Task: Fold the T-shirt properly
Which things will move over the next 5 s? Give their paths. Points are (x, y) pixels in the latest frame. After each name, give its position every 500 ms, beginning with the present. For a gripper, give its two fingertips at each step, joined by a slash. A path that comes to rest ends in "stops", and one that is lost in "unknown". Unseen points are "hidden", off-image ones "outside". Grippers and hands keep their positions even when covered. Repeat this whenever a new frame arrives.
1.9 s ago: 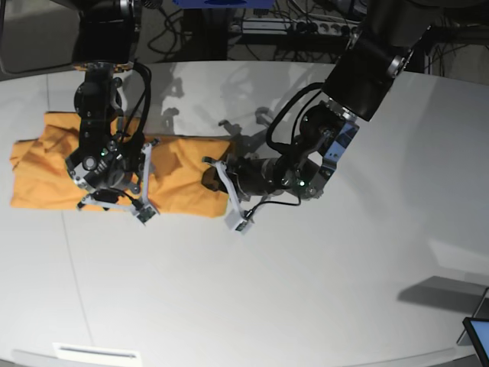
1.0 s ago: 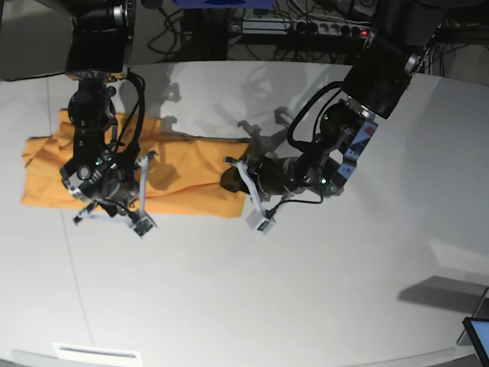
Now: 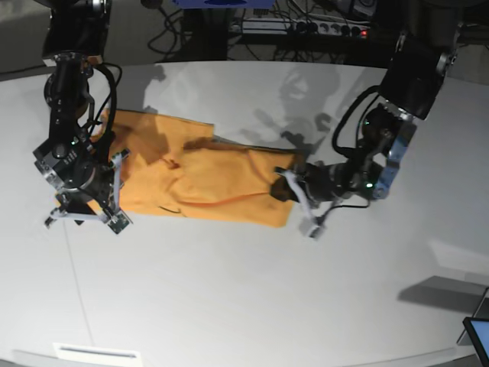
orange T-shirt: (176, 175) (230, 184) stops
robot's left gripper: (279, 184)/(279, 184) (334, 188)/(333, 188) (335, 189)/(335, 189) (335, 188)/(335, 188) (335, 188)/(335, 188) (333, 188)/(333, 188) (333, 187)/(333, 187) stops
robot's right gripper: (105, 201)/(92, 211) (77, 189)/(49, 198) (127, 164)/(103, 171) (138, 172)/(114, 173) (149, 174)/(128, 173) (166, 174)/(146, 175) (166, 174)/(152, 174) (164, 171)/(154, 171) (132, 178)/(115, 178) (134, 194)/(117, 191) (135, 193)/(120, 188)

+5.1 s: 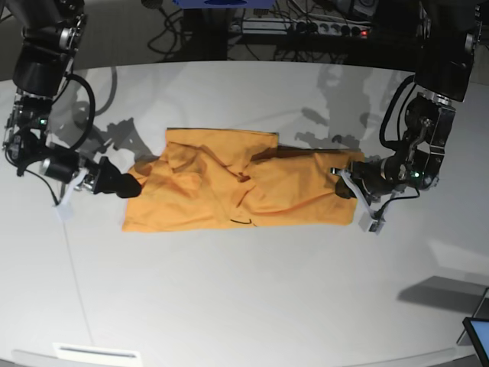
orange T-shirt: (231, 184) (233, 184) (234, 184) (236, 184) (235, 184) (208, 189) (200, 189) (213, 190) (224, 192) (241, 189) (267, 180)
robot's left gripper: (336, 185)/(336, 185) (335, 185)/(335, 185) (335, 185)/(335, 185) (336, 185)/(336, 185) (332, 185)/(332, 185) (293, 182)/(292, 182) (268, 177)/(268, 177) (304, 187)/(303, 187) (307, 186)/(307, 186) (320, 177)/(320, 177) (355, 163)/(355, 163)
robot's right gripper: (135, 193)/(120, 188) (154, 201)/(142, 191) (169, 198)/(155, 185) (186, 195)/(173, 187) (166, 193)/(165, 192) (144, 210)/(142, 208) (142, 207)/(141, 206) (149, 213)/(147, 212) (177, 214)/(175, 214) (218, 206)/(216, 206) (241, 197)/(239, 197)

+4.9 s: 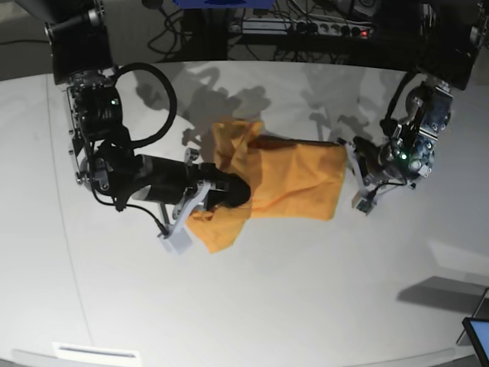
orange T-shirt: (265, 180) (276, 180) (279, 175) (281, 173) (282, 171) (283, 167) (285, 165) (288, 164) (291, 162) stops
robot's left gripper: (355, 163)/(355, 163) (346, 166)/(346, 166) (339, 163)/(339, 163) (346, 164)/(346, 164) (400, 179)/(400, 179) (458, 167)/(458, 167) (460, 153)/(460, 152) (460, 147)/(460, 147) (458, 138)/(458, 138) (454, 104)/(454, 104) (418, 89)/(418, 89)
robot's right gripper: (243, 197)/(241, 197) (267, 196)/(265, 196) (296, 187)/(294, 187) (302, 178)/(300, 178) (301, 177)/(298, 177) (312, 164)/(309, 164) (318, 161)/(316, 161) (334, 158)/(314, 162) (343, 170)/(319, 179) (227, 213)/(227, 213) (223, 179)/(223, 179)

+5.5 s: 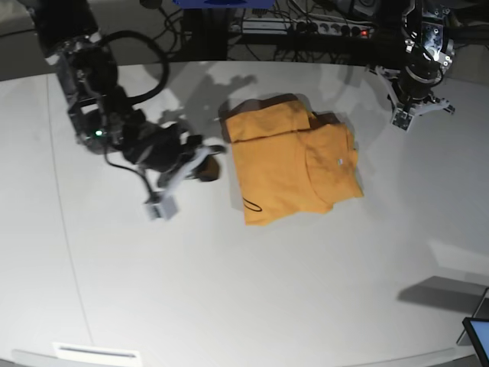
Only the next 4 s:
robot's left gripper: (394, 113)/(394, 112) (392, 129)/(392, 129) (392, 88)/(392, 87) (341, 41)/(341, 41) outside outside (280, 7)/(280, 7) (280, 12)/(280, 12) unknown
robot's right gripper: (212, 177)/(212, 177) (109, 150)/(109, 150) (72, 92)/(72, 92) (54, 42)/(54, 42) (104, 5)/(104, 5) outside (167, 5)/(166, 5) (172, 8)/(171, 8) unknown

